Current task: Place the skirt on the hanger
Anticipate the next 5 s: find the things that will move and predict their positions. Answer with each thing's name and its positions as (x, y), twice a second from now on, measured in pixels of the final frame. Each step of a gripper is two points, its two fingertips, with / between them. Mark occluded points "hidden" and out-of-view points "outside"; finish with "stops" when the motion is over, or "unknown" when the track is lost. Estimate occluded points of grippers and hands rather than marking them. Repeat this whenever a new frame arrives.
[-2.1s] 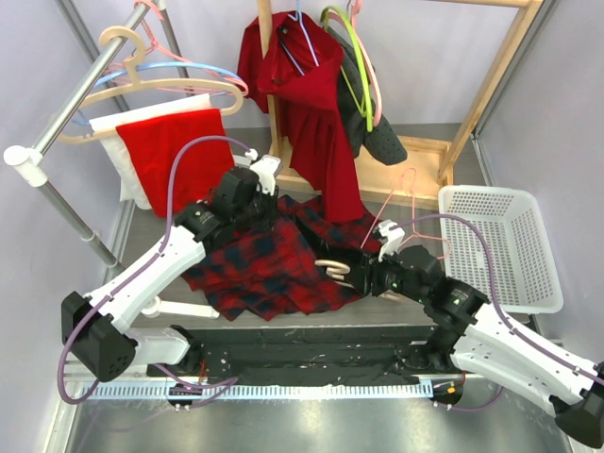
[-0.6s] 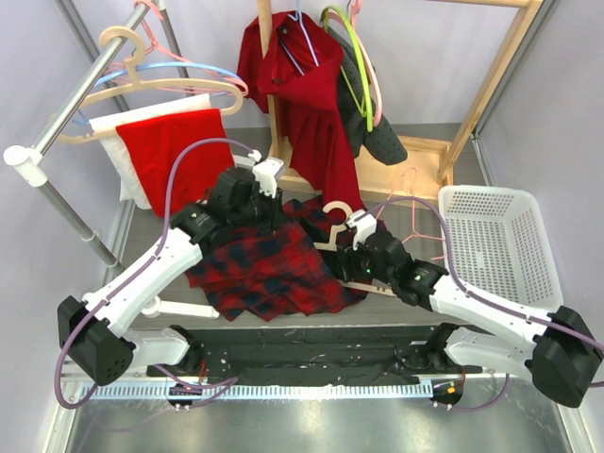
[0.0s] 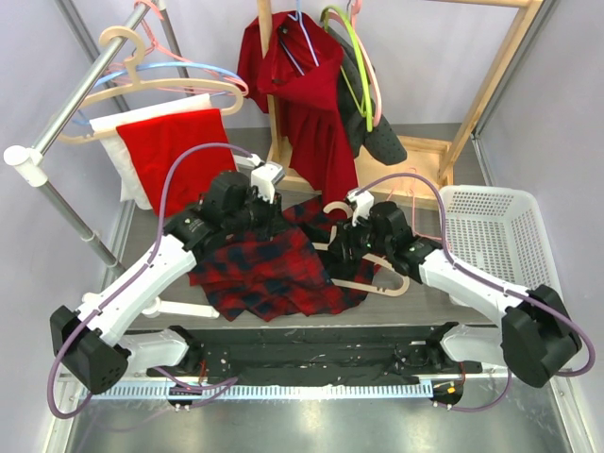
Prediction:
red and navy plaid skirt: (283, 260) (285, 262) (285, 265) (285, 266) (285, 266) (285, 268) (287, 270) stops
beige plastic hanger: (335, 259) (334, 261) (333, 265) (335, 267) (342, 268) (347, 269) (350, 269) (357, 268) (350, 268) (336, 269) (337, 270)
robot's left gripper: (286, 223)/(289, 225) (289, 226)/(292, 228) (291, 230)/(294, 232) (288, 230)/(291, 232) (285, 216)/(288, 217) (285, 226)/(292, 231) (302, 260)/(303, 261) (280, 227)/(281, 228) (298, 243)/(298, 244) (298, 239)/(308, 255) (265, 214)/(288, 233)
robot's right gripper: (330, 247)/(341, 241) (324, 255)/(332, 249) (324, 257)/(333, 250) (329, 253)/(329, 252) (336, 253)/(337, 252) (337, 260)/(338, 259) (335, 265)/(336, 264) (350, 260)/(351, 259) (342, 259)/(342, 258) (321, 262)/(322, 261) (329, 265)/(329, 263)

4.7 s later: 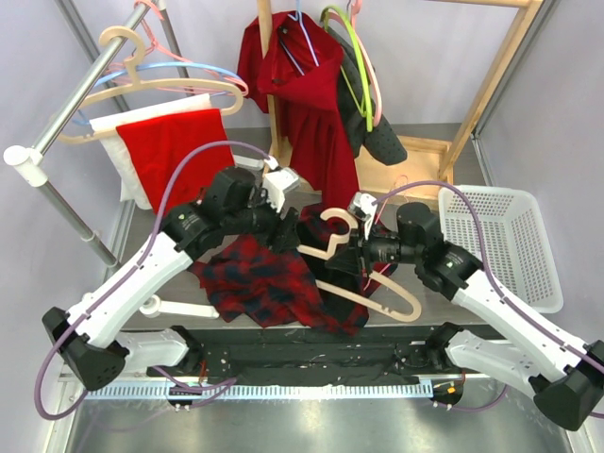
beige plastic hanger: (338, 270) (337, 270) (340, 270) (360, 267) (356, 263) (332, 258) (319, 256) (316, 256) (326, 257) (328, 271) (313, 259)
robot's left gripper: (284, 225)/(300, 242) (263, 216)/(285, 233) (273, 240)/(274, 240) (266, 208)/(267, 208) (262, 199)/(262, 200) (279, 216)/(280, 217) (293, 230)/(297, 233) (264, 205)/(290, 229) (281, 196)/(300, 230) (295, 237)/(295, 270) (299, 264)/(299, 266)
robot's right gripper: (326, 263)/(327, 261) (325, 264)/(325, 262) (327, 263)/(328, 262) (346, 255)/(347, 253) (358, 255)/(359, 253) (323, 247)/(324, 245) (306, 247)/(307, 245) (307, 242)/(308, 241) (315, 243)/(316, 241) (316, 262)/(316, 261) (316, 265)/(317, 263)

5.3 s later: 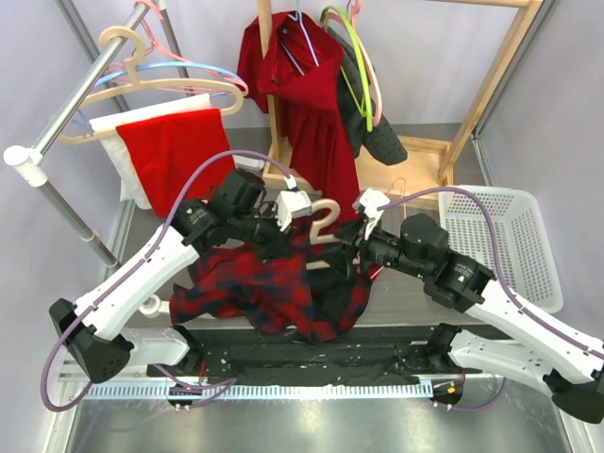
red and navy plaid skirt: (279, 279) (268, 271) (264, 271) (268, 272) (274, 274) (276, 277) (271, 275) (270, 268) (271, 259) (282, 269) (289, 283)
beige plastic hanger: (304, 252) (279, 225) (276, 221) (279, 229) (285, 241) (287, 244) (281, 244) (277, 239) (275, 232) (294, 237) (305, 253)
pink wire hanger: (388, 237) (382, 237) (380, 237) (385, 235) (394, 231) (397, 231) (400, 233) stops
robot's left gripper: (291, 252)/(293, 254) (265, 228)/(268, 230) (266, 230)/(268, 232) (265, 245)/(267, 248) (268, 253)/(270, 255) (275, 250)/(277, 253) (265, 254)/(267, 257) (228, 232)/(231, 234) (261, 241)/(263, 243) (276, 245)/(278, 247) (280, 261)/(281, 264)
robot's right gripper: (319, 253)/(333, 234) (345, 242)/(366, 236) (347, 281)/(357, 280) (367, 250)/(367, 250) (374, 215)/(374, 215) (360, 218)/(360, 218) (313, 245)/(313, 245) (291, 221)/(291, 221) (296, 228)/(296, 228) (326, 252)/(337, 232) (304, 255)/(309, 229)

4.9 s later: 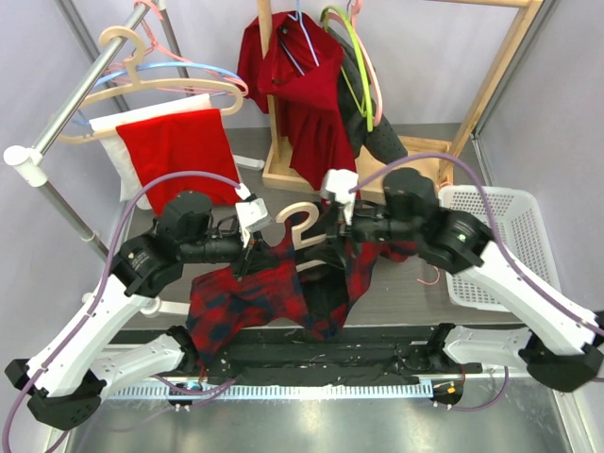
red and navy plaid skirt: (287, 281) (301, 292) (312, 288) (324, 283) (349, 268) (391, 240) (427, 213) (413, 194) (422, 178) (430, 151) (441, 120)
beige plastic hanger: (304, 251) (312, 262) (325, 264) (338, 265) (368, 258) (422, 242) (462, 212) (439, 163) (448, 132) (456, 98) (462, 72)
robot's left gripper: (280, 259)/(281, 262) (279, 261)/(280, 264) (255, 227)/(270, 248) (252, 205)/(279, 236) (284, 140)/(317, 159) (349, 133)/(370, 150) (340, 141)/(363, 157) (316, 169)/(340, 184) (296, 182)/(321, 199) (294, 192)/(318, 209) (292, 192)/(317, 208)
robot's right gripper: (307, 253)/(313, 226) (307, 256)/(307, 256) (340, 262)/(340, 261) (338, 256)/(338, 255) (362, 261)/(363, 260) (411, 241)/(412, 240) (473, 209)/(474, 209) (435, 165)/(436, 165) (454, 125)/(455, 125) (454, 95)/(456, 95) (463, 70)/(464, 70)

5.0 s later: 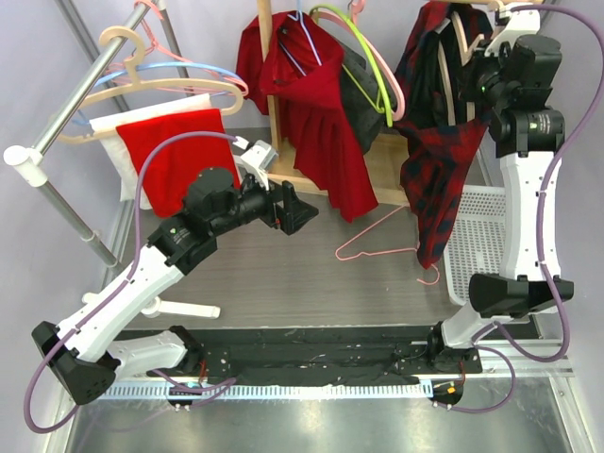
red and navy plaid skirt: (442, 121) (439, 116) (437, 103) (434, 97) (432, 94) (439, 102) (453, 132) (450, 128) stops
beige plastic hanger: (462, 72) (462, 70) (465, 52) (462, 45) (459, 45) (465, 50) (468, 68) (470, 63) stops
robot's left gripper: (292, 192)/(317, 209) (294, 193)/(319, 209) (294, 194)/(320, 209) (295, 195)/(320, 209) (295, 196)/(321, 210) (295, 196)/(320, 210) (292, 195)/(319, 210) (323, 231)/(346, 247) (366, 260)/(383, 279) (390, 243)/(406, 263) (392, 251)/(396, 255)
robot's right gripper: (461, 72)/(463, 72) (464, 68)/(465, 68) (472, 48)/(473, 48) (462, 46)/(463, 46) (458, 42)/(459, 42) (464, 25)/(478, 25) (483, 18)/(513, 20) (425, 139)/(442, 140) (405, 196)/(419, 195) stops

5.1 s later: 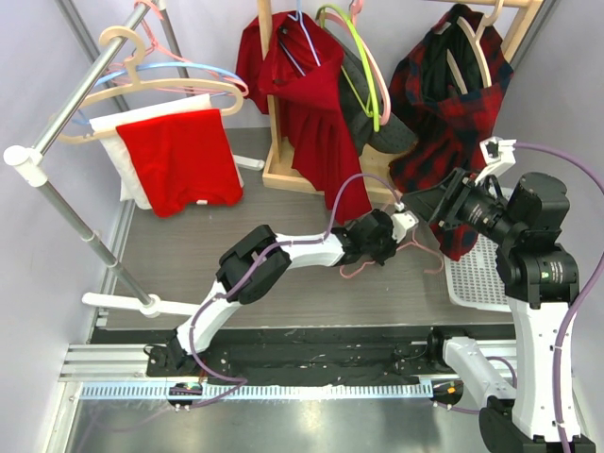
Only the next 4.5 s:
pink wire hanger: (393, 238) (381, 259) (357, 264) (317, 249) (308, 248) (309, 261) (319, 265) (343, 251) (350, 239) (326, 254)
robot's left gripper: (394, 254)/(394, 254) (381, 278)/(381, 278) (349, 287)/(349, 287) (307, 278)/(307, 278) (297, 271)/(297, 271) (300, 273)/(300, 274) (297, 272)/(297, 273) (292, 223)/(303, 246) (281, 198)/(302, 219) (308, 231)/(306, 257)
robot's right gripper: (404, 195)/(417, 195) (407, 192)/(421, 193) (403, 185)/(420, 183) (375, 216)/(385, 194) (350, 224)/(364, 201) (346, 253)/(354, 224) (345, 253)/(345, 251) (365, 246)/(365, 246) (369, 244)/(369, 243) (345, 261)/(345, 261)

